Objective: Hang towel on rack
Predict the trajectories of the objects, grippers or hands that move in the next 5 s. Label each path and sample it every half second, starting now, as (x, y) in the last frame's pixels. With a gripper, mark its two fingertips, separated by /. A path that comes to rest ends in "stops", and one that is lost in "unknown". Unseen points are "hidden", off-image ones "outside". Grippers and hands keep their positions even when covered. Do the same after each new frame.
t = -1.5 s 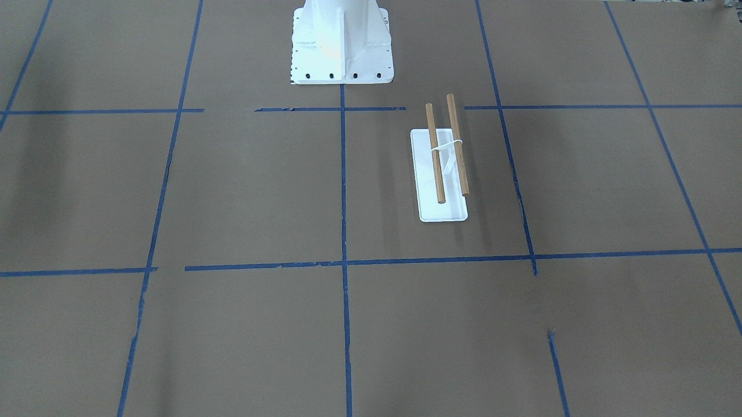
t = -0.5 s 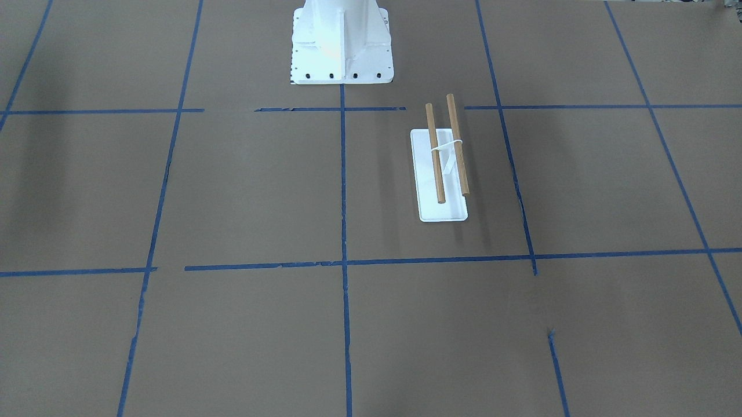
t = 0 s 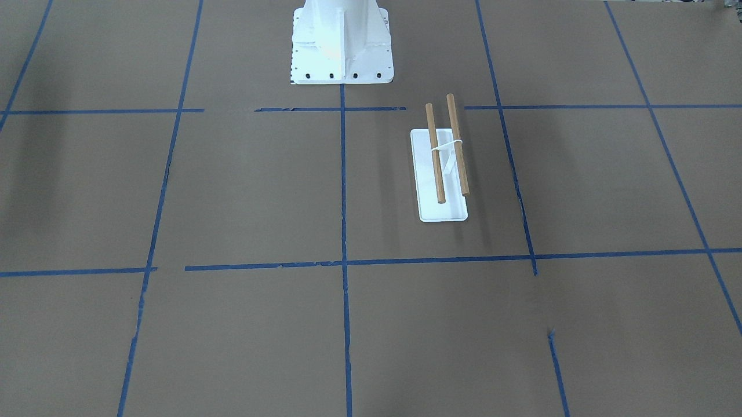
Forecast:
purple towel: hidden hidden hidden hidden hidden hidden hidden hidden hidden (211, 154) (276, 149)
robot's left gripper: outside outside outside/(723, 145) outside/(721, 144) outside/(720, 143) outside/(717, 142) outside/(717, 141) outside/(712, 153) (664, 187)/(625, 186) (527, 181)/(488, 189) (426, 149)/(388, 162)
robot's right gripper: outside outside outside outside outside outside outside outside (84, 143)/(81, 144) (226, 124)/(223, 125) (284, 119)/(281, 120)

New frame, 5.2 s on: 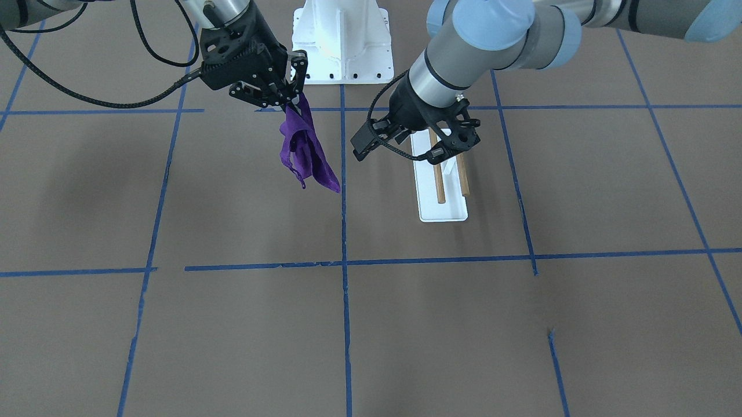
purple towel: (305, 147) (304, 144) (305, 141) (308, 136) (315, 149) (324, 171) (337, 187) (365, 182) (392, 178) (415, 175) (439, 173)
robot's left gripper: (399, 143)/(361, 157) (365, 143)/(331, 161) (350, 152)/(317, 171) (343, 157)/(311, 175) (334, 163)/(321, 170) (331, 167)/(330, 168) (333, 169)/(332, 169) (371, 160)/(371, 161) (437, 151)/(436, 151) (494, 162)/(493, 162) (519, 168)/(518, 169)
robot's right gripper: (296, 119)/(293, 120) (300, 115)/(296, 116) (300, 110)/(297, 111) (303, 105)/(300, 107) (299, 102)/(296, 104) (298, 100)/(293, 103) (305, 97)/(276, 110) (271, 87)/(224, 105) (228, 98)/(181, 111) (213, 100)/(166, 111) (207, 101)/(160, 112)

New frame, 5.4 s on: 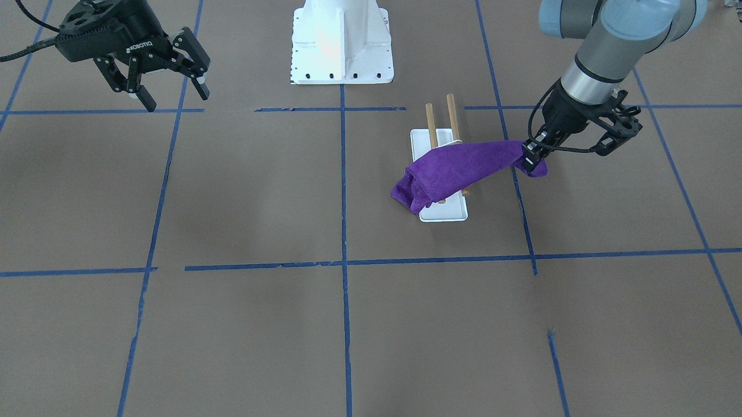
purple towel: (456, 171) (444, 177) stops
robot's left gripper: (527, 170)/(526, 170) (536, 179)/(528, 184) (545, 179)/(530, 187) (643, 194)/(613, 196) (741, 193)/(699, 186) outside outside outside outside outside outside
robot's right gripper: (206, 101)/(158, 112) (204, 102)/(156, 112) (192, 107)/(144, 116) (109, 127)/(56, 134) outside outside outside outside outside outside outside

